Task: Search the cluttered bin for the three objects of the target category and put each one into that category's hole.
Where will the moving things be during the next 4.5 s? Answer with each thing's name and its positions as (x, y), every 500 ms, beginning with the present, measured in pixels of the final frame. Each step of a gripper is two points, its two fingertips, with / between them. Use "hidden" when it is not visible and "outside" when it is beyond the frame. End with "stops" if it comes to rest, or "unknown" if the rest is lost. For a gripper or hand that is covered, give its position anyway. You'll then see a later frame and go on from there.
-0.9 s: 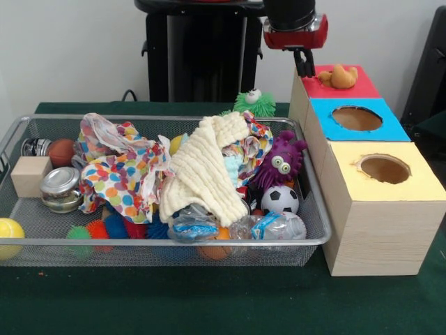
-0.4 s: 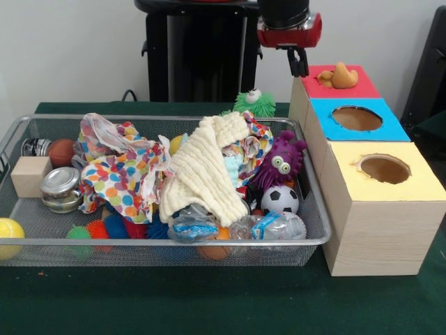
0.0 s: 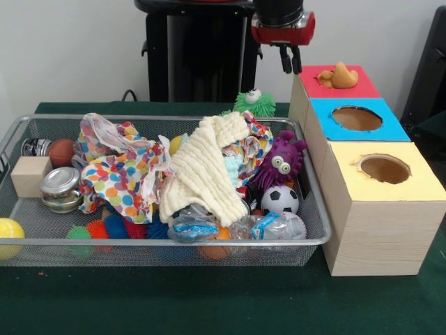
tan plush toy: (339, 77) (339, 77) (339, 77) (339, 77) (339, 77) (339, 77) (340, 78) (340, 79) (340, 83) (342, 89)
gripper: (289, 71)/(288, 71) (298, 69)/(278, 68) (295, 66)/(295, 66) (314, 60)/(314, 60) (321, 59)/(321, 59) (323, 62)/(323, 62) (326, 76)/(326, 76) (332, 86)/(332, 86) (344, 73)/(344, 73) (350, 57)/(350, 57)

